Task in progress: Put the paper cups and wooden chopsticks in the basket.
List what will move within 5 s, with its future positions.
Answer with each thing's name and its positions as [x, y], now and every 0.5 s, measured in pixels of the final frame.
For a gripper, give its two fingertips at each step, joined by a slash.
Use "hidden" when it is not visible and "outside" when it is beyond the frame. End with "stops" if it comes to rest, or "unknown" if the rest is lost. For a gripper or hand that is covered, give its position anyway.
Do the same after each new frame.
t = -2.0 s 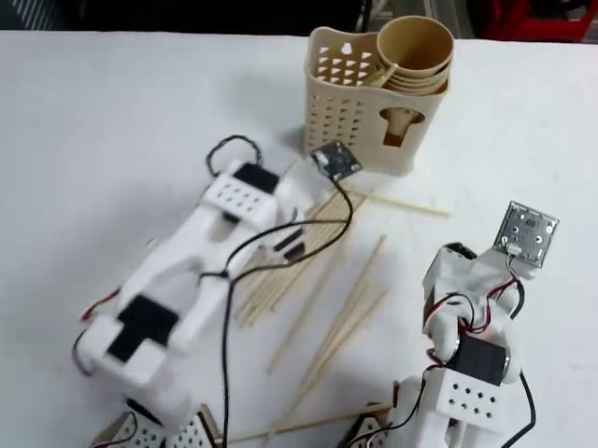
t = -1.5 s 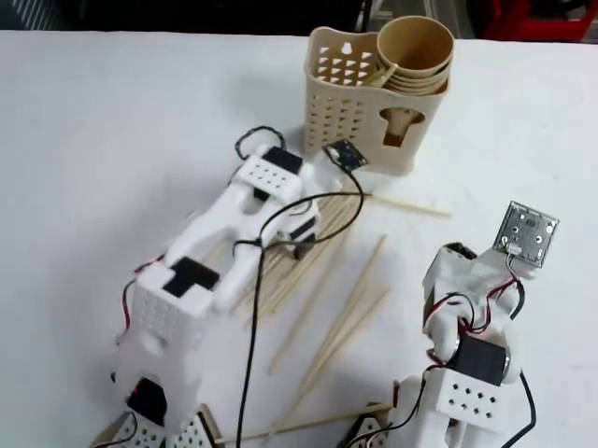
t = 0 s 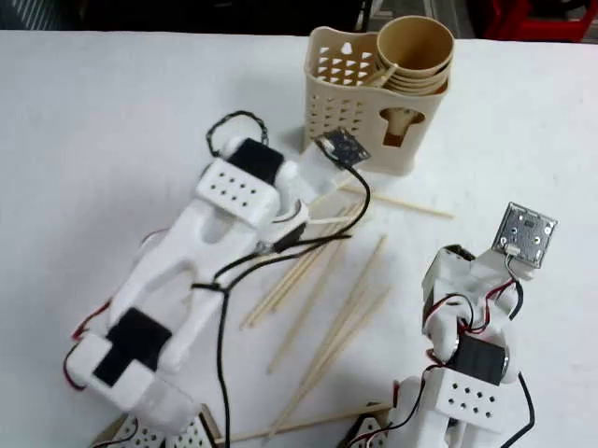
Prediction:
wooden chopstick: [280, 227] [279, 202] [278, 177] [316, 136] [341, 75] [354, 32] [363, 28] [383, 122] [407, 200] [422, 211] [426, 211]
wooden chopstick: [284, 228] [275, 205] [266, 182] [299, 140] [327, 78] [346, 35] [357, 28] [364, 119] [371, 188] [374, 196] [376, 198]
left gripper: [278, 239]/[273, 231] [272, 217]/[266, 210] [266, 196]/[260, 189] [301, 157]/[294, 151] [333, 89]/[324, 84] [355, 34]/[344, 30] [366, 29]/[355, 25] [367, 27]/[345, 21] [346, 46]/[318, 34] [309, 127]/[284, 108] [298, 225]/[275, 204]

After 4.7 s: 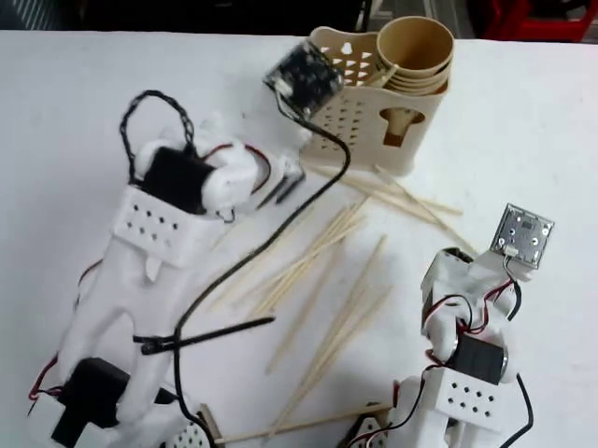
wooden chopstick: [304, 263] [304, 263] [303, 263] [302, 262] [301, 261] [294, 219] [306, 165] [345, 93] [367, 50] [363, 47] [359, 57]
wooden chopstick: [299, 261] [299, 261] [298, 260] [298, 259] [297, 259] [296, 216] [297, 196] [303, 212] [307, 208] stops
left gripper: [293, 170]/[271, 149] [301, 261]/[278, 240] [303, 263]/[285, 246] [305, 264]/[292, 252] [306, 266]/[299, 259] [295, 224]/[288, 217] [306, 169]/[298, 161] [350, 93]/[341, 87] [374, 47]/[365, 41] [370, 42]/[361, 37] [373, 57]/[354, 45]

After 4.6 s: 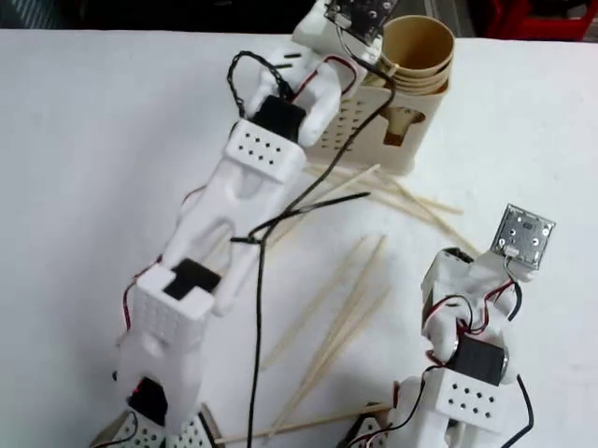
wooden chopstick: [362, 49] [358, 59] [356, 63] stops
wooden chopstick: [308, 206] [308, 206] [308, 206] [308, 206] [308, 206] [308, 206] [308, 206] [308, 207] [305, 214] [316, 188] [339, 136]
left gripper: [368, 43]/[359, 37] [374, 60]/[353, 47] [356, 82]/[333, 65] [319, 115]/[298, 97] [290, 155]/[269, 138] [283, 213]/[263, 194] [278, 254]/[258, 233] [277, 247]/[260, 230] [268, 248]/[258, 237] [265, 229]/[258, 221] [269, 194]/[262, 186]

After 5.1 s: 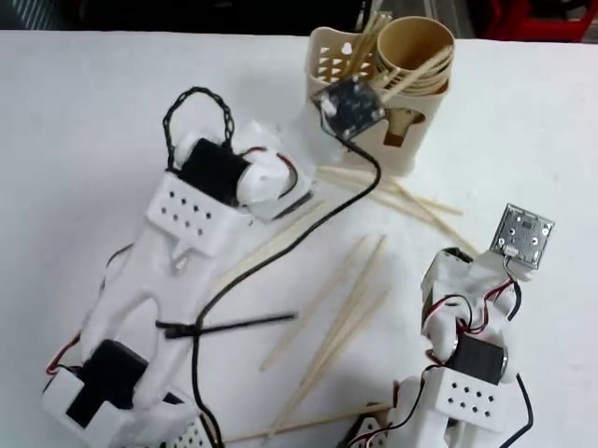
wooden chopstick: [344, 125] [361, 38] [366, 8] [368, 22] [363, 63] [363, 86] stops
wooden chopstick: [241, 217] [241, 217] [241, 217] [241, 217] [241, 217] [241, 217] [241, 217] [241, 217] [240, 216] [236, 212] [231, 208]
left gripper: [270, 187]/[263, 179] [335, 64]/[326, 59] [368, 6]/[357, 1] [373, 15]/[361, 10] [365, 36]/[345, 27] [327, 98]/[304, 82] [286, 172]/[265, 153] [269, 212]/[248, 193] [256, 215]/[240, 200] [244, 211]/[238, 205] [237, 210]/[230, 204]

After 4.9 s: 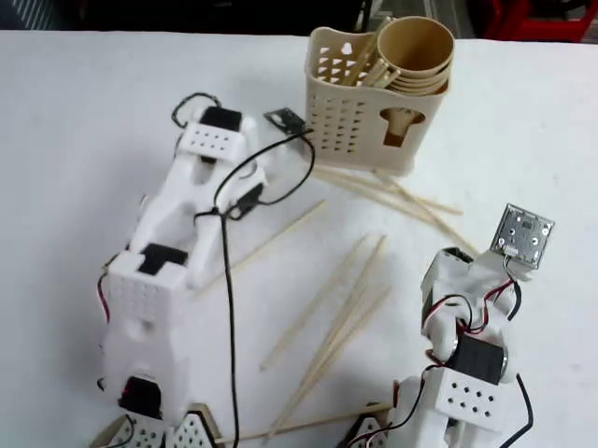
wooden chopstick: [230, 214] [249, 169] [314, 71] [368, 13] [372, 49] [366, 88] stops
left gripper: [235, 216]/[229, 209] [254, 172]/[247, 165] [319, 70]/[312, 65] [374, 11]/[365, 6] [396, 34]/[368, 24] [348, 82]/[321, 63] [274, 71]/[240, 53] [211, 111]/[179, 97] [155, 183]/[131, 177] [160, 206]/[138, 202] [164, 230]/[146, 227]
right gripper: [448, 250]/[458, 249] [448, 250]/[458, 249] [448, 250]/[458, 249] [448, 250]/[458, 249] [448, 250]/[458, 249] [448, 250]/[457, 249] [444, 237]/[454, 236] [439, 234]/[450, 226] [432, 237]/[445, 218] [423, 232]/[437, 210] [414, 228]/[429, 202]

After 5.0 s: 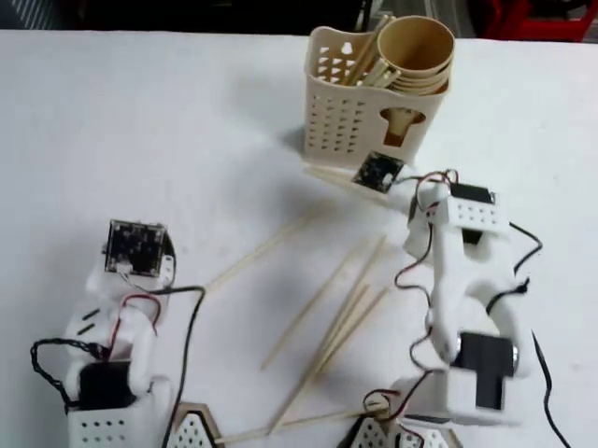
wooden chopstick: [384, 190] [384, 193] [380, 198] [374, 210] [371, 223] [359, 193] [370, 82] [369, 57] [363, 57] [356, 58] [355, 60]
wooden chopstick: [426, 211] [426, 211] [425, 220] [422, 238] [422, 254] [397, 231] [370, 136] [363, 100] [361, 83] [359, 65] [359, 62]
wooden chopstick: [376, 198] [377, 199] [377, 204] [378, 223] [384, 256] [365, 250] [360, 246] stops
right gripper: [414, 228]/[429, 202] [408, 223]/[424, 198] [404, 222]/[415, 204] [403, 231]/[409, 222] [404, 245]/[410, 238] [380, 215]/[386, 209] [369, 112]/[377, 111] [360, 74]/[374, 75] [350, 56]/[372, 59] [341, 37]/[369, 42] [351, 60]/[381, 60]

